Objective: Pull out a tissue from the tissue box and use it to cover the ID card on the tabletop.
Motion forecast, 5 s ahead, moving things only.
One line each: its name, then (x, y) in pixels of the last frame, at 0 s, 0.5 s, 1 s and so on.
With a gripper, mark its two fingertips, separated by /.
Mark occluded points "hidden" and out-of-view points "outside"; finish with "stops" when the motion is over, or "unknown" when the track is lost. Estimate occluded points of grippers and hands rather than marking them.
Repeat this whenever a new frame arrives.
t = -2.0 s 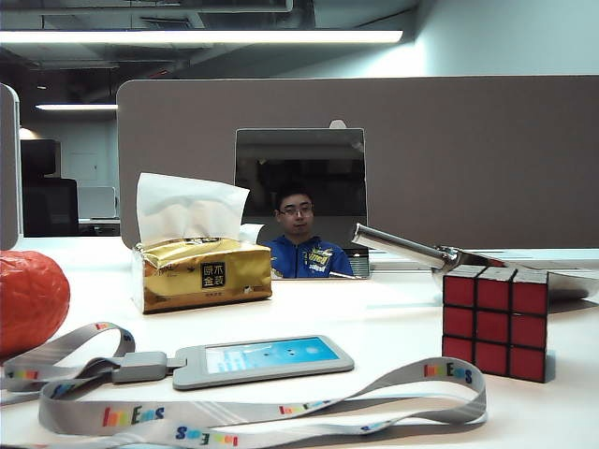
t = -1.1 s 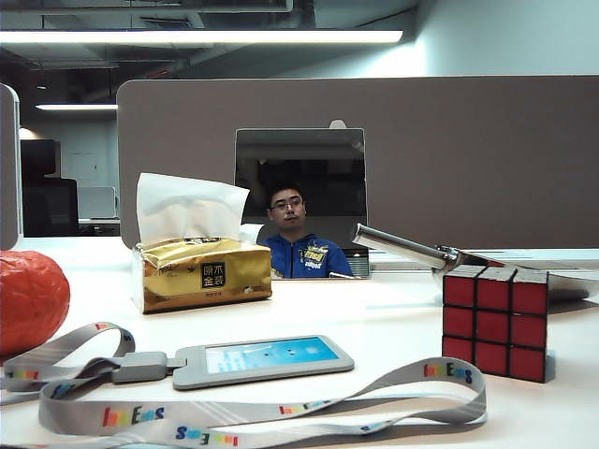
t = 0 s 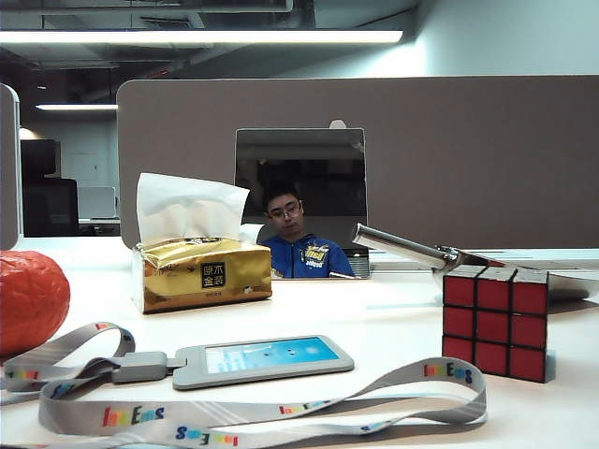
robot's right gripper: outside outside outside outside outside outside (266, 17)/(267, 18) (251, 111)/(262, 113) (226, 162)/(246, 164) (220, 188)/(243, 188) (216, 191)/(218, 191)

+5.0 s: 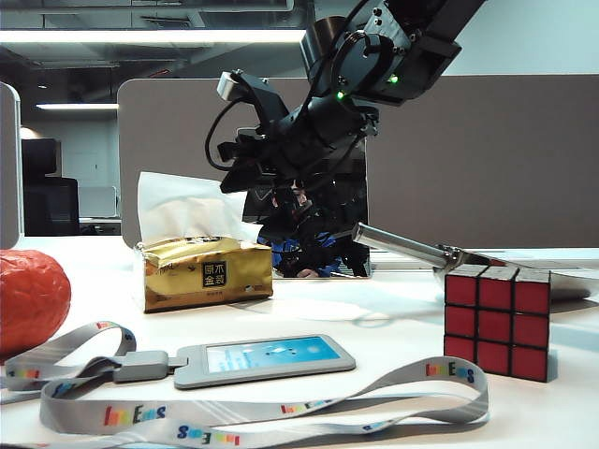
white tissue: (191, 211) (191, 211) (191, 211) (191, 211) (191, 211) (191, 208) (191, 198) (197, 189) (209, 181) (221, 173) (195, 240)
robot's right gripper: (216, 191)/(218, 191) (202, 178)/(204, 178) (203, 157)/(213, 156) (204, 177)/(238, 172) (210, 204)/(243, 198) (209, 204)/(230, 201) (218, 195)/(220, 195) (220, 125)/(222, 125) (229, 73)/(231, 73) (226, 91)/(228, 91) (223, 146)/(225, 147)

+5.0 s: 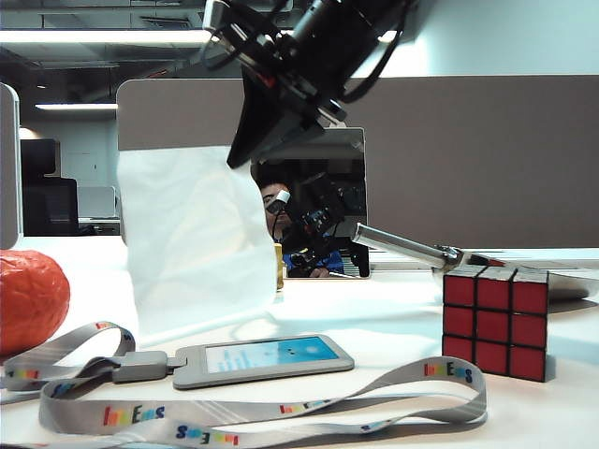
white tissue: (195, 241) (215, 251) (221, 264) (227, 274) (237, 283) (251, 272) (255, 272) (259, 274) (292, 277) (302, 282) (291, 314)
robot's right gripper: (223, 149)/(225, 149) (255, 180)/(258, 180) (266, 185)/(269, 186) (274, 218)/(277, 218) (302, 243)/(305, 243) (313, 219)/(316, 220) (320, 227)/(325, 228) (321, 225)/(330, 227) (352, 216)/(361, 219) (349, 224)/(369, 231) (324, 216)/(371, 238)

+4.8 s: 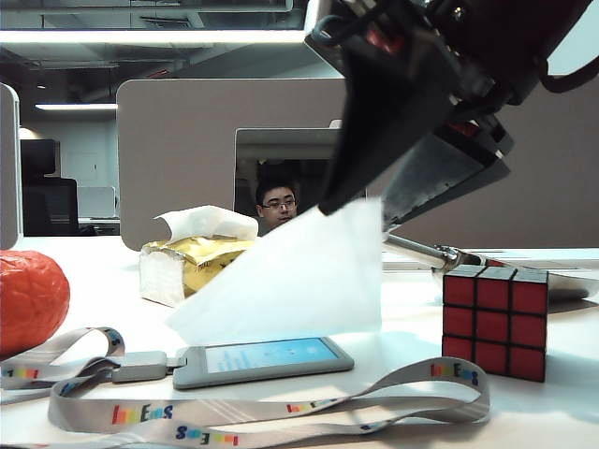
white tissue: (299, 284) (279, 355) (273, 376) stops
robot's right gripper: (325, 214)/(366, 232) (323, 218)/(377, 243) (286, 98)/(312, 111) outside outside outside outside outside outside outside outside

